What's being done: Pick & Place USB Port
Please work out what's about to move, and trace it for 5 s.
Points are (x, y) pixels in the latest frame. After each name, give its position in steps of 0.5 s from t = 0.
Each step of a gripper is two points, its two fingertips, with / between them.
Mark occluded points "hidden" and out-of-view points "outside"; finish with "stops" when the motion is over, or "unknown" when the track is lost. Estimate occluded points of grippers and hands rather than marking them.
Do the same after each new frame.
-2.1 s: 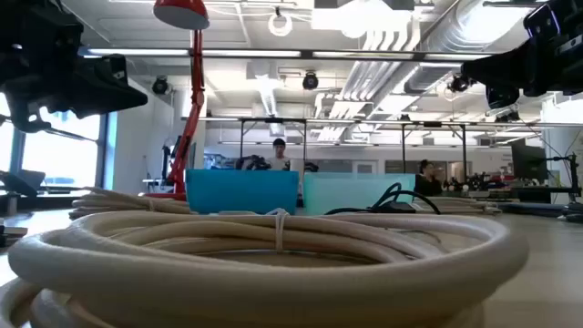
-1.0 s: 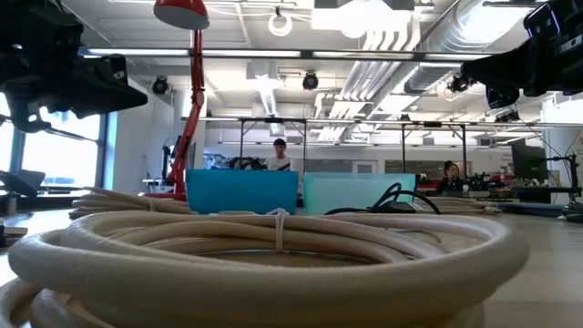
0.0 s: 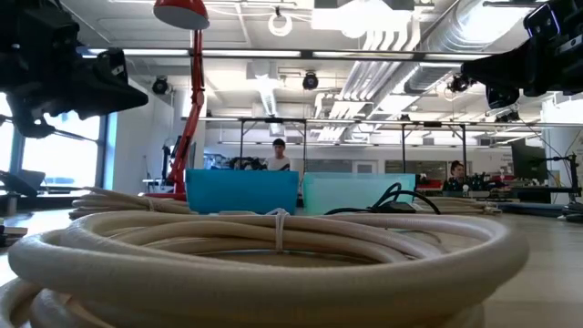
mint green plastic bin: (359, 193) (359, 193) (359, 193) (359, 193) (359, 193) (359, 193) (359, 193) (359, 193) (364, 193) (374, 194) (378, 194)
robot's right gripper: (461, 70)/(461, 71) (461, 62)/(461, 62) (454, 64)/(454, 64) (442, 63)/(443, 63) (444, 98)/(452, 96) (512, 147)/(524, 141) (544, 161)/(556, 154) (564, 180)/(575, 169) (562, 200)/(570, 188) outside (581, 220)/outside

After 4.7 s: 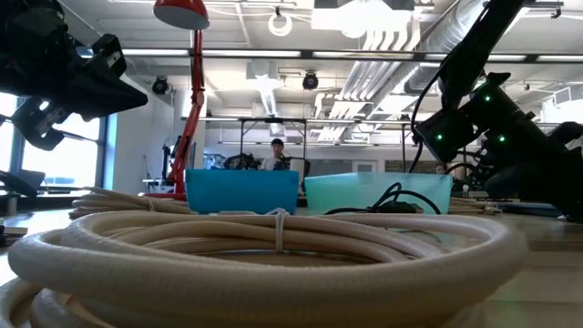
small black USB cable: (578, 217) (578, 217) (578, 217) (578, 217) (578, 217) (580, 217) (576, 215) (509, 176) (387, 117) (336, 89) (288, 58)
robot's left gripper: (142, 104)/(142, 104) (142, 104)/(141, 104) (142, 104)/(141, 104) (142, 104)/(142, 104) (142, 104)/(141, 104) (141, 104)/(141, 104) (141, 104)/(141, 104) (141, 104)/(141, 104) (142, 104)/(142, 104) (153, 70)/(152, 70) (158, 47)/(146, 45)
robot's right gripper: outside (581, 220)/outside (581, 220)/outside (563, 221)/(564, 210) (574, 223)/outside (577, 224)/(581, 221) (572, 211)/(572, 210) (475, 163)/(475, 163) (372, 98)/(372, 98) (301, 66)/(301, 67) (285, 31)/(285, 31)

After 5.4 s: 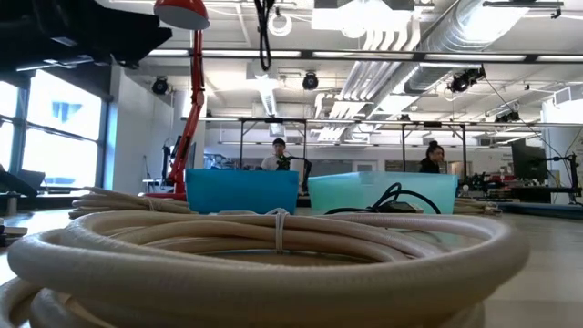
small black USB cable: (265, 26) (240, 5) (236, 10) (235, 13) (238, 24) (240, 57) (246, 105) (257, 149) hidden hidden hidden
robot's left gripper: (173, 30)/(159, 18) (219, 0)/outside outside (246, 10)/outside (243, 20)/(242, 20) (240, 74)/(240, 75) (245, 100)/(245, 100) (257, 163)/(257, 163) (243, 174)/(243, 176) (237, 164)/(235, 167) (165, 152)/(153, 149)
robot's right gripper: outside outside outside outside outside outside (333, 28)/(339, 20) (338, 33)/(342, 25) (350, 45)/(352, 37) (350, 46)/(352, 39) (351, 48)/(353, 43)

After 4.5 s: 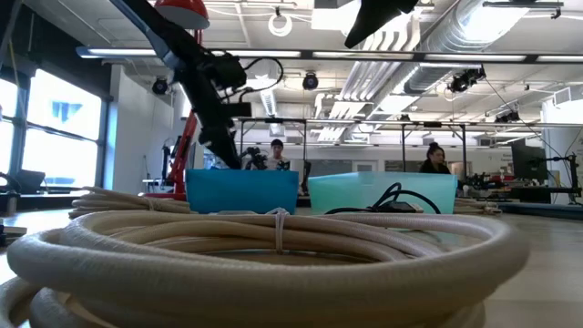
coiled white cable: (132, 204) (132, 204) (132, 204) (122, 204) (105, 203) (99, 188) (144, 66) (173, 10) (189, 12) (199, 17) (200, 21)
robot's left gripper: (237, 164)/(235, 167) (165, 152)/(153, 149) (149, 187)/(133, 189) (145, 202)/(133, 205) (127, 213)/(124, 214) (137, 172)/(135, 174) (189, 46)/(188, 46) outside outside outside outside
robot's right gripper: (350, 46)/(352, 39) (351, 48)/(353, 43) (351, 48)/(353, 45) (351, 48)/(353, 45) (355, 49)/(355, 49) (355, 49)/(355, 49) (319, 21)/(322, 25) outside outside outside outside

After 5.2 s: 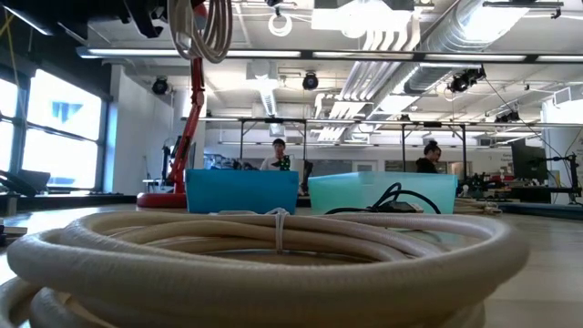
coiled white cable: (200, 23) (204, 27) (207, 32) (211, 37) (215, 40) (220, 41) (231, 34) (247, 18) (286, 42) (355, 107) (360, 150)
robot's left gripper: outside outside outside outside outside outside outside outside (210, 27)/(201, 35) (168, 10)/(154, 12) (154, 30)/(137, 31)
robot's right gripper: outside outside outside outside (194, 9)/(194, 10) (198, 15)/(198, 15) (207, 20)/(208, 20) outside (314, 27)/(314, 27) (352, 95)/(352, 95) (351, 148)/(351, 148)

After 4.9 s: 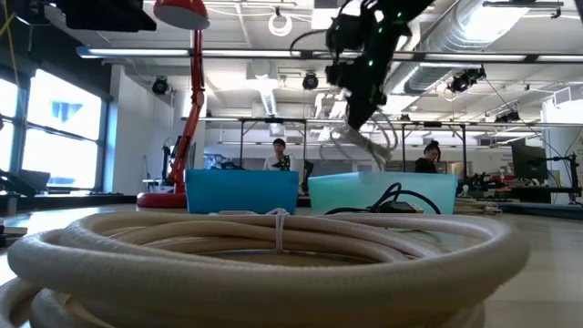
mint green plastic bin: (383, 194) (382, 194) (382, 194) (358, 193) stops
coiled white cable: (359, 142) (363, 180) hidden hidden hidden hidden hidden hidden hidden hidden hidden
looped black USB cable: (383, 205) (383, 205) (383, 205) (383, 205) (383, 205) (383, 205) (383, 205) (383, 205) (383, 205) (378, 205) (356, 190)
robot's left gripper: (155, 28)/(139, 29) (152, 32)/(136, 33) (152, 34)/(135, 34) (148, 40)/(131, 40) (143, 47)/(125, 47) (140, 46)/(121, 46) (139, 46)/(120, 44) (146, 37)/(128, 35) (145, 39)/(127, 37) (145, 39)/(127, 36) (153, 49)/(139, 48)
robot's right gripper: (350, 135)/(350, 135) (354, 188)/(355, 188) (334, 187)/(340, 186) (301, 170)/(310, 171) (316, 148)/(322, 149) (391, 89)/(393, 97) (393, 57)/(380, 68) (404, 123)/(384, 128) (401, 186)/(378, 189) (389, 209)/(375, 212) (365, 187)/(364, 187)

